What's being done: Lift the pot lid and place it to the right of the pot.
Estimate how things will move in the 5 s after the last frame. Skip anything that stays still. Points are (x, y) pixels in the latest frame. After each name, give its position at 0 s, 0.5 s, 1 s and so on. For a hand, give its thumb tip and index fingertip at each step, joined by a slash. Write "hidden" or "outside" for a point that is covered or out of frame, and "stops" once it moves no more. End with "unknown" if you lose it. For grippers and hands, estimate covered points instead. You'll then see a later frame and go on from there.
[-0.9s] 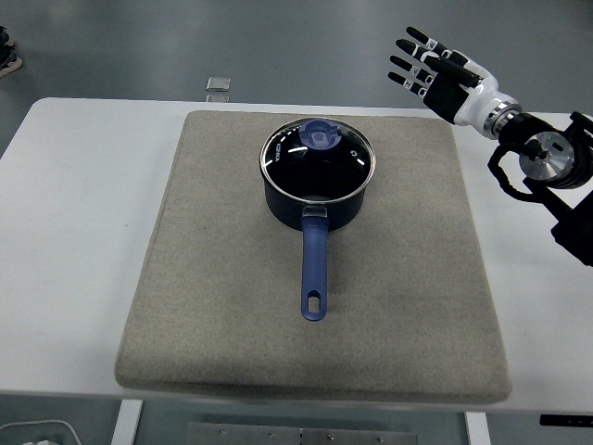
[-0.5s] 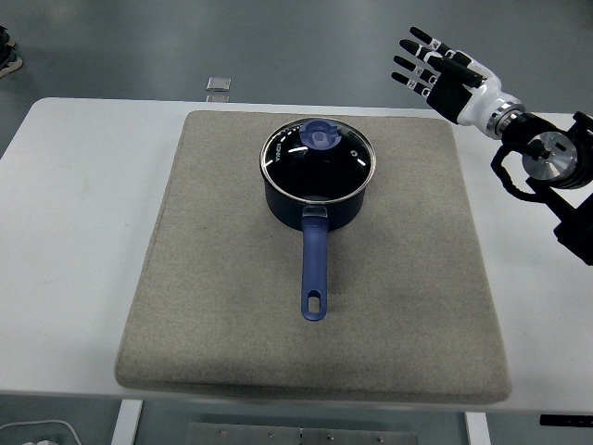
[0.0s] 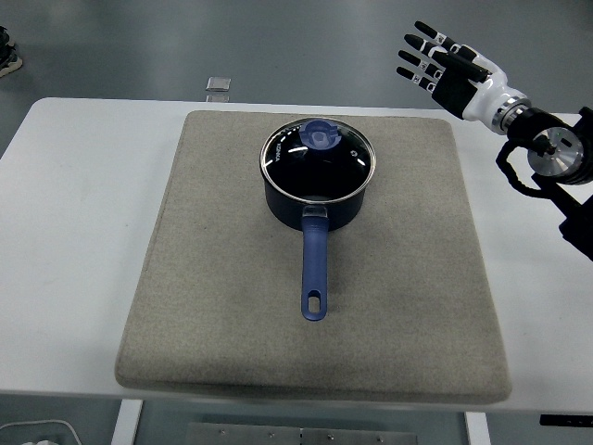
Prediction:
glass lid with blue knob: (318, 160) (318, 160) (318, 160) (318, 160) (318, 160) (318, 160) (318, 160) (318, 160) (318, 161) (318, 159) (321, 148)
black and white robot hand: (406, 37)/(416, 23) (398, 47)/(409, 31) (384, 56)/(396, 29) (353, 56)/(362, 15) (329, 98)/(321, 45) (332, 134)/(304, 81) (338, 151)/(297, 107) (335, 157)/(296, 119) (334, 157)/(298, 125) (335, 154)/(301, 124) (338, 142)/(305, 111)

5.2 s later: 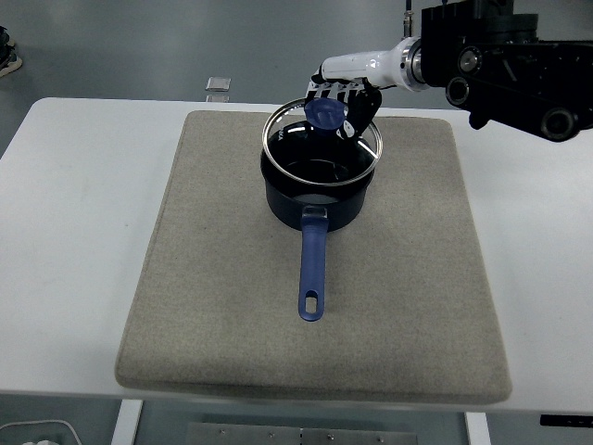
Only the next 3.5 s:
glass lid with blue knob: (322, 142) (374, 139) (436, 150) (434, 176) (429, 182) stops
black and white robot hand: (340, 135)/(307, 103) (391, 132)/(363, 101) (451, 144)/(431, 112) (447, 172)/(430, 141) (441, 180)/(423, 148) (427, 171)/(410, 128) (406, 135)/(402, 90) (402, 108)/(410, 69)

